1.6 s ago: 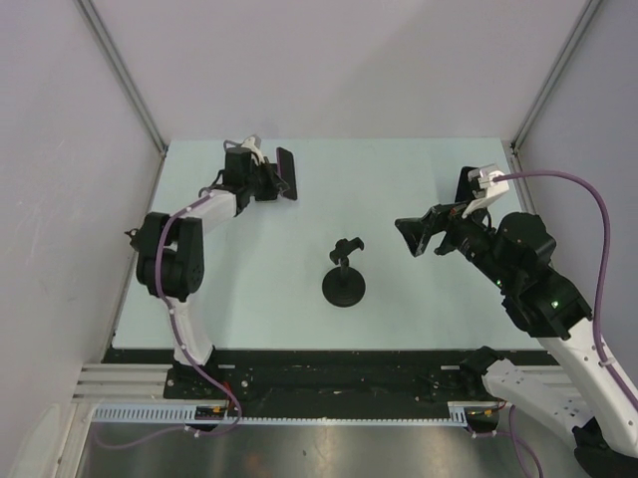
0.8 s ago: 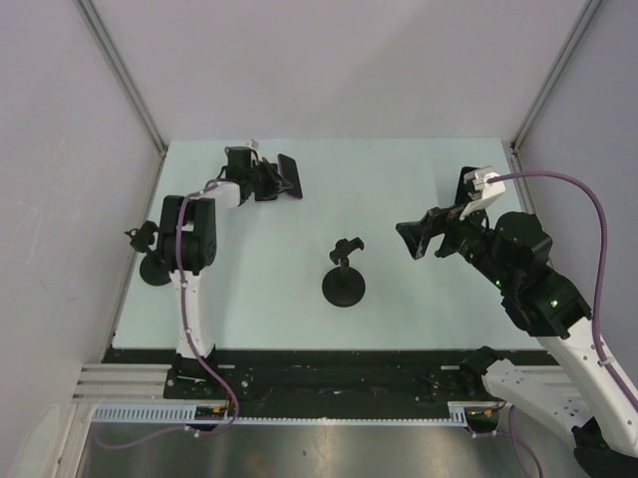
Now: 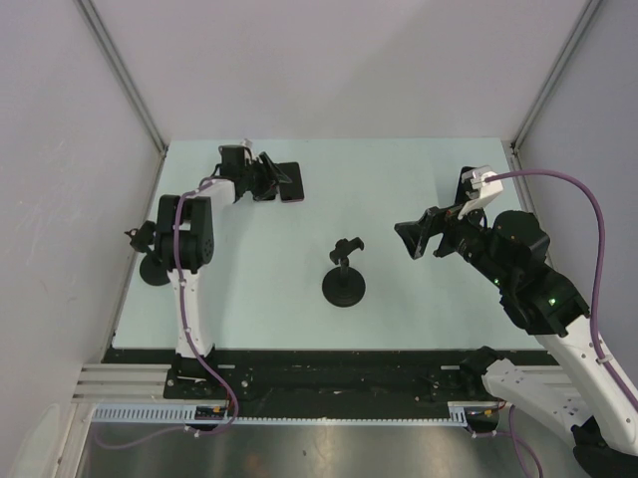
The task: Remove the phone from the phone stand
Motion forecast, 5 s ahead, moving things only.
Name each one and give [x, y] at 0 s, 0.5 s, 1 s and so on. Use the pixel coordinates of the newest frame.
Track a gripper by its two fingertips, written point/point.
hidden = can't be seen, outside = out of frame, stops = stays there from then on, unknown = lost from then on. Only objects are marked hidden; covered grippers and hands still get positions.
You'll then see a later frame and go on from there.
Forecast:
black clamp stand with round base: [344, 274] [344, 274] [344, 274] [344, 274] [344, 274] [344, 274] [344, 274] [344, 274] [342, 274] [327, 259] [262, 242]
robot's left gripper: [277, 191]/[289, 180] [280, 176]/[303, 166] [304, 197]/[328, 191] [299, 200]/[324, 193] [290, 194]/[315, 188] [288, 184]/[318, 185] [311, 235]/[346, 246] [314, 252]/[345, 263] [323, 256]/[338, 261] [316, 249]/[317, 249] [239, 230]/[239, 230]
robot's right gripper: [397, 224]/[432, 211] [394, 225]/[428, 212] [394, 226]/[428, 213] [394, 225]/[428, 213] [393, 225]/[427, 213] [393, 220]/[428, 211] [393, 215]/[429, 210] [391, 221]/[427, 218] [391, 223]/[426, 219] [391, 222]/[426, 219] [383, 219]/[417, 215]

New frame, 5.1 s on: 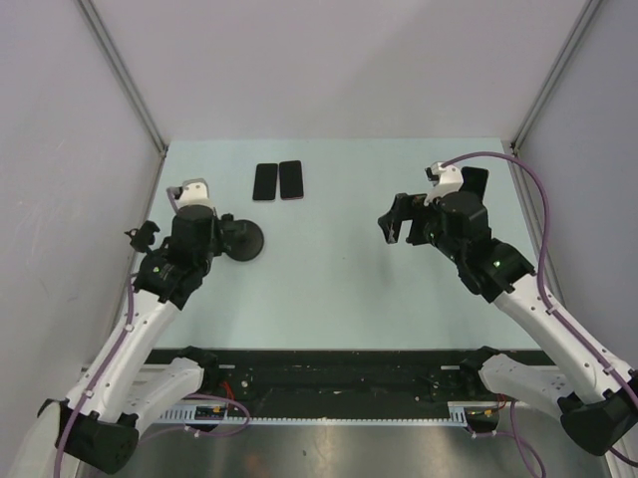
black clamp stand with round base: [238, 238] [203, 256] [196, 253] stops
black phone: [472, 187] [472, 187] [472, 187] [472, 187] [472, 187] [472, 187] [472, 187] [472, 187] [471, 184] [458, 179] [412, 194]
robot's left gripper: [214, 232]/[214, 232] [179, 246]/[179, 246] [166, 241]/[189, 232] [164, 213]/[203, 202] [258, 226]/[289, 237] [287, 248]/[315, 262] [286, 249]/[314, 262] [286, 249]/[314, 262] [286, 247]/[314, 260] [297, 240]/[325, 252] [336, 229]/[362, 243]
robot's right gripper: [381, 219]/[415, 215] [376, 218]/[409, 213] [376, 217]/[409, 212] [403, 202]/[439, 201] [457, 193]/[493, 204] [462, 184]/[495, 193] [458, 180]/[491, 186] [460, 186]/[486, 190] [463, 183]/[489, 187] [453, 166]/[481, 174] [407, 180]/[431, 189]

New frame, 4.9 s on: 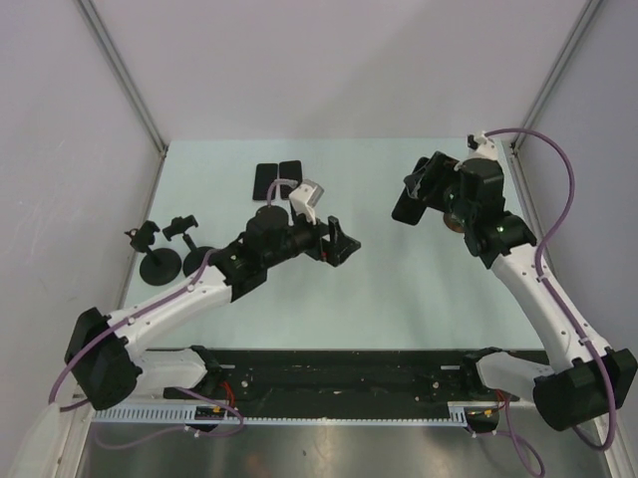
black phone: [414, 191] [396, 214] [389, 218] [377, 209] [342, 189] [322, 175] [318, 175] [318, 179] stops
robot's left gripper: [333, 229]/[359, 243] [359, 229]/[381, 242] [377, 242]/[381, 245] [373, 239]/[374, 239] [338, 209]/[339, 209] [323, 187]/[323, 187] [321, 191]/[321, 191] [318, 192]/[321, 190] [307, 200]/[314, 194] [305, 197]/[327, 186] [333, 203]/[356, 194]
robot's right gripper: [409, 179]/[434, 188] [385, 205]/[407, 214] [381, 208]/[402, 217] [382, 207]/[409, 217] [415, 211]/[447, 220] [431, 216]/[466, 225] stops

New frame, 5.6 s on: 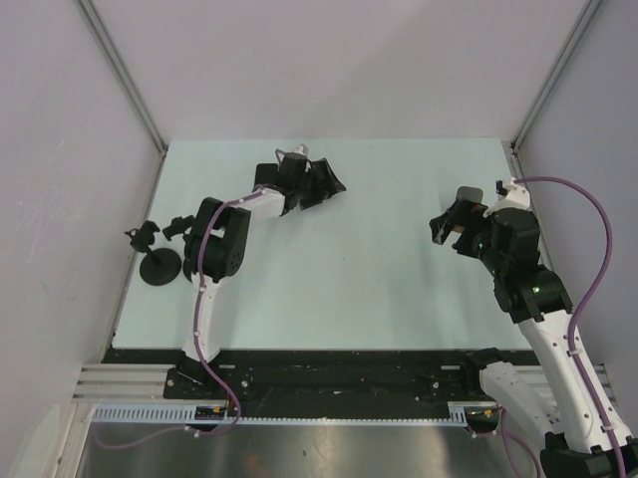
grey stand with wooden base: [463, 210] [463, 210] [463, 210] [463, 210] [456, 211] [419, 217] [362, 237] [322, 256] [312, 258] [267, 239] [243, 246]
robot's left gripper: [321, 200]/[343, 188] [311, 205]/[334, 193] [292, 190]/[320, 192] [251, 223]/[284, 231] [249, 224]/[283, 232] [253, 227]/[285, 234] [279, 233]/[309, 243] [298, 241]/[322, 252] [317, 254]/[317, 254] [269, 231]/[269, 231] [245, 236]/[245, 236]
robot's right gripper: [433, 221]/[468, 231] [434, 220]/[468, 230] [455, 211]/[484, 230] [478, 218]/[486, 233] [474, 220]/[476, 229] [460, 228]/[460, 228] [371, 242]/[371, 242] [341, 259]/[341, 259] [337, 259]/[339, 263] [356, 234]/[371, 254] [376, 235]/[393, 253]

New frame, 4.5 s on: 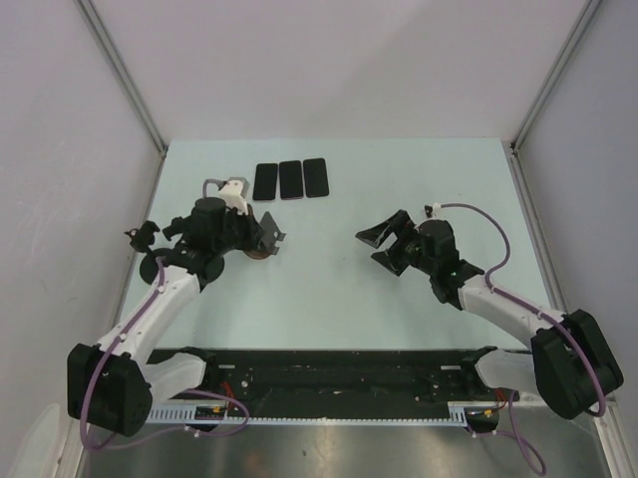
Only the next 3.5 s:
grey stand with wooden base: [263, 237] [244, 246] [245, 252] stops
robot's left gripper: [264, 230]/[264, 230] [245, 236]/[245, 236] [241, 243]/[253, 240] [225, 243]/[254, 237] [195, 212]/[230, 207] [116, 189]/[164, 181] [85, 207]/[135, 191] [86, 220]/[135, 202]
robot's right gripper: [358, 234]/[373, 254] [376, 235]/[394, 254] [380, 235]/[398, 254] [401, 226]/[421, 244] [456, 189]/[486, 207] [526, 167]/[572, 185] [542, 161]/[596, 178] [537, 164]/[593, 178]

